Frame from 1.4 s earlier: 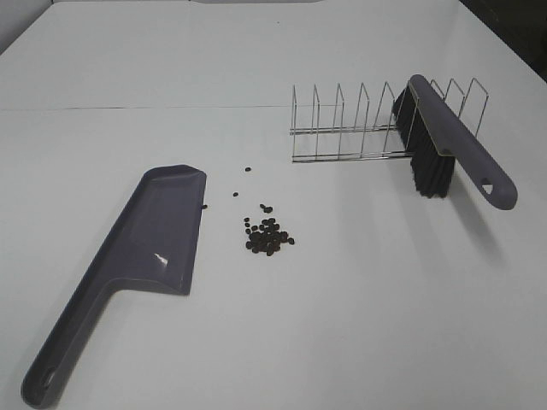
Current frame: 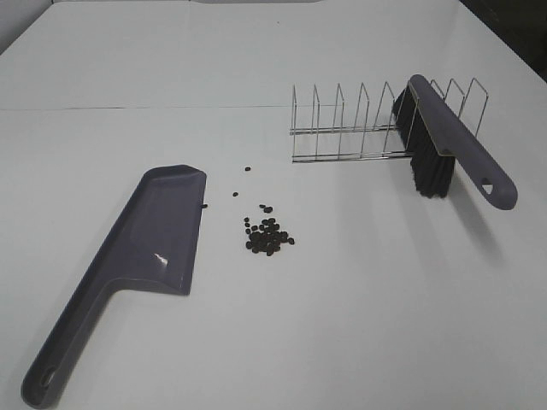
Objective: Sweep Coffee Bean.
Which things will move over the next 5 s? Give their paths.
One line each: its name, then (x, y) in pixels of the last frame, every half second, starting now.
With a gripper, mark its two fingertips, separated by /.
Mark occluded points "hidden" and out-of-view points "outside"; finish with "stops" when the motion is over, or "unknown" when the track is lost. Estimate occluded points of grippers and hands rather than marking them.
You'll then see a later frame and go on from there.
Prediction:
left gripper: outside outside outside outside outside outside outside outside outside (35, 302)/(113, 315) (58, 306)/(113, 316)

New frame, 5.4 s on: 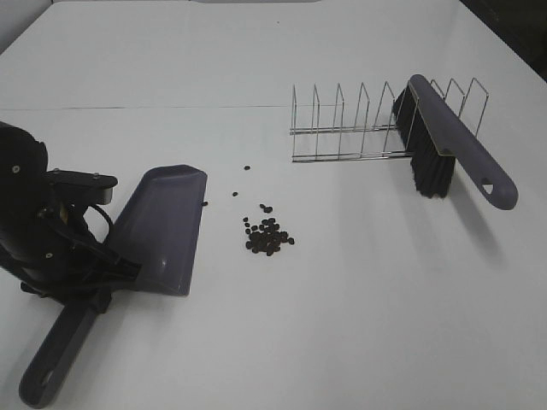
grey dustpan: (130, 265) (127, 267) (123, 268) (123, 268) (124, 265) (125, 265) (123, 269) (121, 271) stops
left gripper: (68, 306)/(102, 313) (64, 306)/(98, 314) (59, 307)/(94, 315) (58, 306)/(93, 314) (59, 303)/(94, 310) (61, 303)/(96, 311) (58, 307)/(93, 315) (55, 310)/(91, 318) stops
right gripper: outside outside outside outside outside (490, 77)/(545, 81) (435, 83)/(501, 88) (416, 104)/(480, 109) (417, 128)/(473, 134) (420, 142)/(476, 148) (430, 155)/(468, 149)

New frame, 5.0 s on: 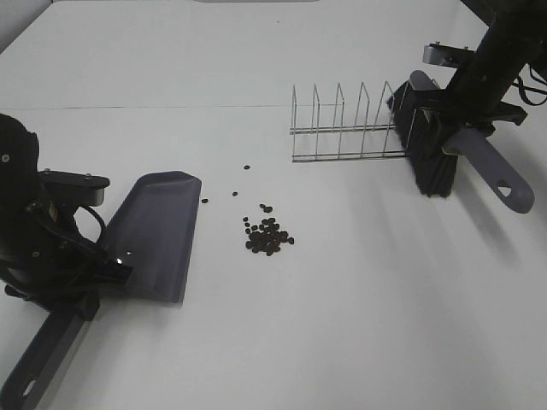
grey dustpan: (119, 272) (119, 268) (114, 255) (130, 258) (148, 246) (142, 248) stops
grey brush with black bristles: (452, 142) (455, 138) (494, 96) (475, 142) (469, 174) (424, 197) (362, 223) (299, 249) (232, 252) (195, 215) (224, 164)
pile of coffee beans: (266, 235) (266, 235) (266, 235) (266, 235) (266, 235) (266, 235) hidden hidden hidden (160, 241) (159, 241)
left gripper: (53, 312)/(89, 320) (53, 309)/(90, 316) (50, 294)/(87, 302) (69, 295)/(104, 305) (89, 281)/(122, 293) (78, 279)/(110, 292) (76, 278)/(108, 292) (74, 278)/(107, 291) (73, 278)/(105, 291) (73, 278)/(106, 292) (78, 282)/(111, 295)
right gripper: (430, 155)/(468, 149) (432, 151)/(472, 145) (473, 119)/(514, 113) (455, 164)/(494, 158) (446, 196)/(485, 190) (400, 216)/(439, 209) (339, 238)/(377, 230) (276, 260)/(315, 251) (209, 261)/(248, 252) (176, 226)/(214, 219) (209, 182)/(246, 174)

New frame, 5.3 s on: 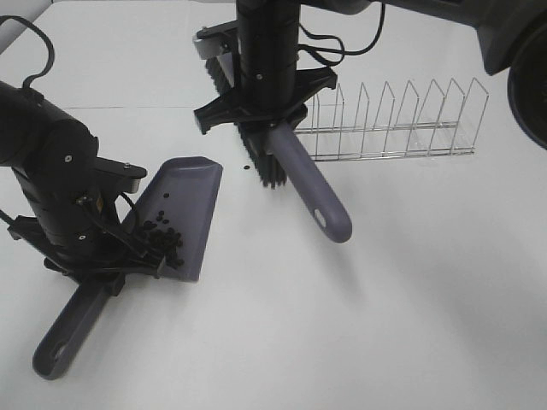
grey brush with black bristles: (269, 139) (302, 150) (311, 174) (296, 193) (286, 204) (316, 197) (347, 190) (330, 203) (252, 231) (209, 209) (200, 154)
pile of coffee beans: (161, 240) (155, 236) (154, 236) (153, 235) (153, 235) (153, 235) (154, 235) (154, 235) (155, 234) (150, 233) (142, 233)
right gripper: (257, 160)/(293, 151) (294, 171)/(320, 154) (306, 197)/(326, 177) (290, 220)/(307, 198) (281, 229)/(298, 207) (305, 219)/(331, 202) (329, 208)/(363, 196) (310, 219)/(345, 209) (231, 242)/(266, 232) (188, 220)/(225, 212) (183, 169)/(221, 161)

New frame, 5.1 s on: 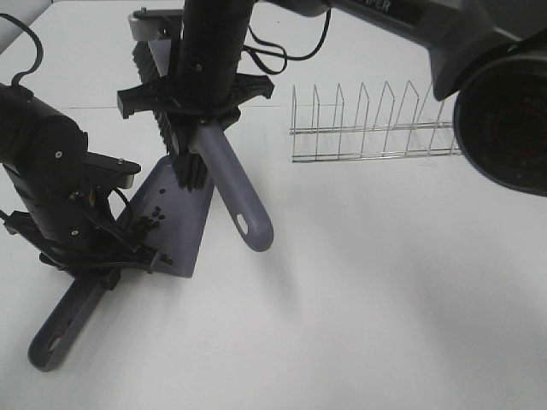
grey brush with black bristles: (197, 139) (312, 144) (453, 182) (489, 198) (474, 202) (468, 176) (466, 158) (453, 150) (444, 147) (442, 147) (440, 147)
right gripper: (182, 155)/(220, 148) (291, 162)/(331, 153) (430, 206)/(474, 194) (474, 225)/(518, 214) (458, 224)/(499, 214) (452, 196)/(490, 187) (449, 176)/(486, 168) (434, 166)/(470, 159) (424, 161)/(461, 156) (420, 156)/(458, 152) (412, 140)/(455, 139)

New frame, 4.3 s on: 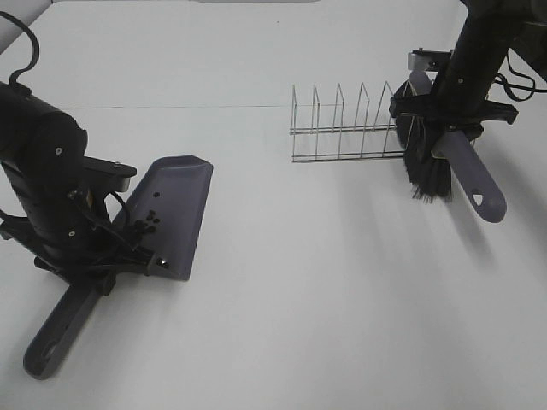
grey dustpan: (132, 247) (135, 247) (139, 247) (152, 244) (161, 236) (171, 226) stops
pile of coffee beans: (135, 235) (137, 235) (140, 235) (152, 233) (160, 227) (169, 220) stops
left gripper: (73, 285)/(107, 296) (75, 288)/(110, 297) (80, 289)/(115, 299) (96, 288)/(130, 296) (106, 279)/(140, 287) (117, 267)/(151, 275) (108, 266)/(163, 275) (94, 249)/(153, 260) outside outside outside
right gripper: (422, 161)/(459, 156) (414, 145)/(456, 143) (408, 126)/(454, 126) (413, 85)/(461, 88) (411, 72)/(459, 77) (408, 70)/(455, 76) (409, 70)/(457, 76) (425, 73)/(476, 79) outside outside outside

